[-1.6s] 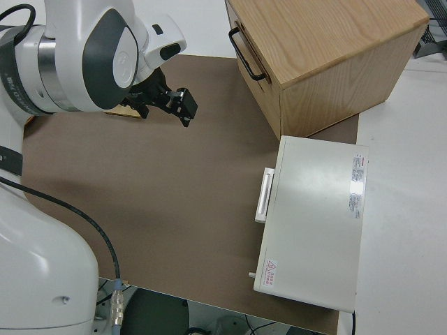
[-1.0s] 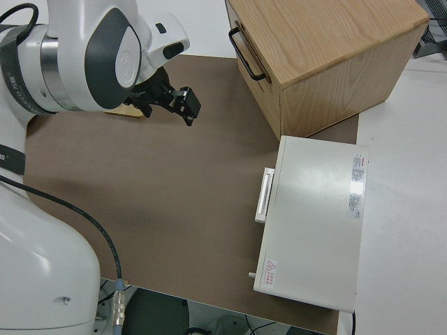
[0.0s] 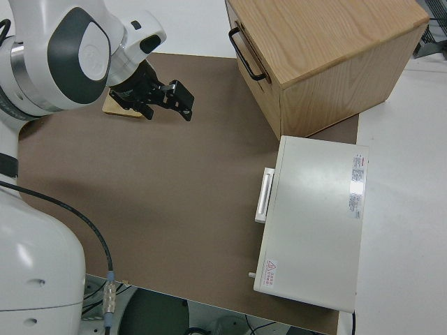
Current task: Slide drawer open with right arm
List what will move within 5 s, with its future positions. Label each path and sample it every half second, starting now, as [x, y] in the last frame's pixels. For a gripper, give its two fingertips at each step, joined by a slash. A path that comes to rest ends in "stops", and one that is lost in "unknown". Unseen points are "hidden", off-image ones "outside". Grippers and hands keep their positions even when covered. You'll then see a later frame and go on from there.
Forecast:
robot's right gripper: [190, 118]/[154, 117] [181, 107]/[152, 117] [172, 94]/[152, 112] [164, 87]/[156, 112] [168, 78]/[169, 105] [186, 77]/[187, 105] [204, 70]/[205, 98] [229, 72]/[230, 99] [240, 61]/[241, 89] [254, 57]/[255, 85] [254, 56]/[254, 78]

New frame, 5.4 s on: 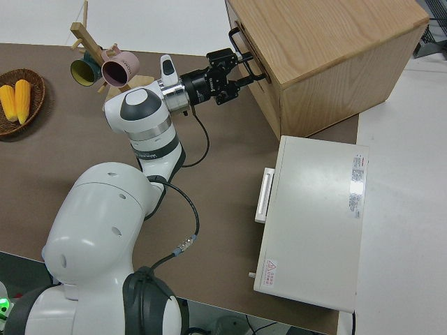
wooden drawer with black handle: [256, 64] [256, 64] [256, 64] [255, 64] [253, 65] [244, 69] [235, 72] [225, 76] [217, 79] [213, 80] [210, 81]
green tissue pack: hidden hidden hidden hidden hidden hidden [250, 75] [232, 84] [215, 92] [208, 95] [201, 99]
robot's right gripper: [254, 54]/[255, 73] [254, 58]/[255, 70] [254, 62]/[254, 68] [253, 62]/[253, 68] [240, 68]/[240, 74] [221, 77]/[222, 83] [203, 87]/[204, 92] [185, 96]/[186, 101] [172, 103]/[173, 108] [164, 108]/[164, 113] [158, 110]/[159, 115]

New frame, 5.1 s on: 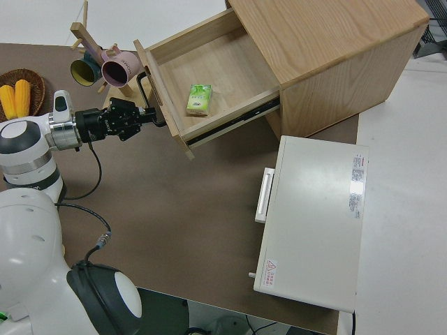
robot's right gripper: [156, 112]/[157, 116] [152, 114]/[152, 119] [151, 115]/[152, 120] [142, 108]/[145, 126] [141, 114]/[142, 132] [126, 128]/[125, 144] [113, 136]/[108, 150] [109, 129]/[94, 138] [127, 132]/[101, 134] [149, 130]/[116, 126] [178, 129]/[142, 122]

